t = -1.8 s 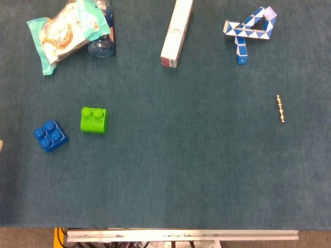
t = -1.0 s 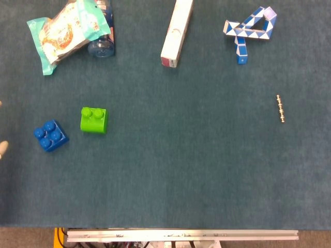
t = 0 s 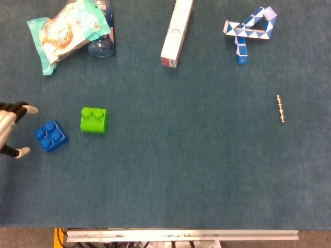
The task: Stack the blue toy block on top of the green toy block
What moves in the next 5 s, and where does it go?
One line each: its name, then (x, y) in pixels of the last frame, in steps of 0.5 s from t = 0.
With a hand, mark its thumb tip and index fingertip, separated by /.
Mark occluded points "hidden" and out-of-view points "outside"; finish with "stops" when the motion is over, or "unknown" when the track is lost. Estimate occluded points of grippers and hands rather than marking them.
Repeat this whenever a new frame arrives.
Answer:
green toy block: (94, 120) (94, 120) (94, 120) (96, 120) (103, 118) (109, 115) stops
five-fingered robot hand: (29, 149)/(37, 111) (43, 150)/(56, 115) (57, 150)/(73, 118) (67, 148)/(81, 117) (79, 144)/(92, 114) (83, 139)/(99, 108) (69, 145)/(88, 110) (49, 154)/(71, 119) (43, 155)/(68, 123) (38, 153)/(63, 124) (41, 150)/(60, 125)

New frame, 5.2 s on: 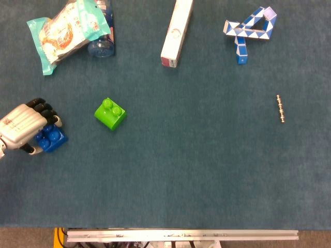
blue toy block: (50, 136) (59, 131) (78, 120) (86, 111) (95, 109) (108, 110) (109, 112) stops
five-fingered robot hand: (42, 149)/(60, 125) (52, 143)/(67, 118) (71, 132)/(86, 106) (81, 124)/(93, 97) (91, 123)/(101, 95) (103, 123)/(113, 97) (104, 124)/(115, 98) (105, 126)/(116, 101) (106, 127)/(117, 101) (104, 128)/(122, 92) (99, 126)/(119, 82)

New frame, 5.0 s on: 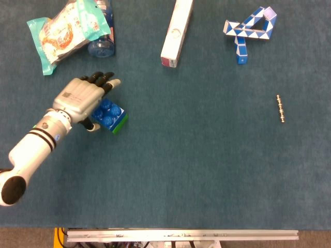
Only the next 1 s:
five-fingered robot hand: (99, 126)/(119, 82) (76, 110)/(85, 57) (23, 106)/(14, 58)

